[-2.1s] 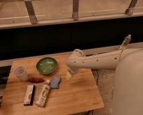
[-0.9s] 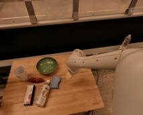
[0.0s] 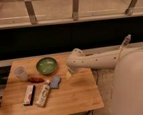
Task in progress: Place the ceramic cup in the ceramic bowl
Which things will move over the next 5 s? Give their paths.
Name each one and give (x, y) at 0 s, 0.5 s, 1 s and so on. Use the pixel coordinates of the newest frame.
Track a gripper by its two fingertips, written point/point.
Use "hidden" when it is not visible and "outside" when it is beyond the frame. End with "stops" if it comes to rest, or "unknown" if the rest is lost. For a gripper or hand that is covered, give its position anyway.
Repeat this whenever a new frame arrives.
robot's right gripper: (67, 78)/(77, 69) (59, 74)/(68, 63) (47, 72)/(54, 59) (48, 72)/(55, 59) (50, 72)/(58, 60) (45, 65)/(52, 52) (38, 61)/(44, 48) (30, 61)/(36, 47) (32, 63)/(37, 49) (29, 65)/(33, 52) (19, 65)/(22, 52)

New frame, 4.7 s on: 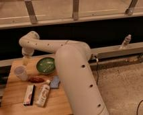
translucent white cup: (21, 73) (21, 73) (22, 73) (22, 73) (22, 72) (22, 70) (23, 64) (31, 58) (41, 56) (42, 61) (41, 65)
robot's right gripper: (24, 65)/(27, 52) (19, 66)/(21, 53) (21, 71)/(24, 59) (22, 72)/(25, 64) (23, 69)/(23, 68) (21, 68)/(22, 67) (22, 61)/(23, 60) (32, 54)/(32, 53) (44, 53)/(44, 52) (42, 57)/(43, 56) (41, 63)/(42, 62)

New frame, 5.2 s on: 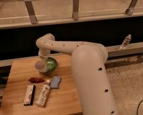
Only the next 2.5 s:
translucent white cup: (41, 66) (42, 65) (43, 62) stops
robot's right gripper: (42, 63)/(42, 62) (43, 62)/(43, 62) (44, 57)/(45, 57) (44, 58)/(45, 58) (42, 62)/(46, 55) (41, 63)/(47, 53)

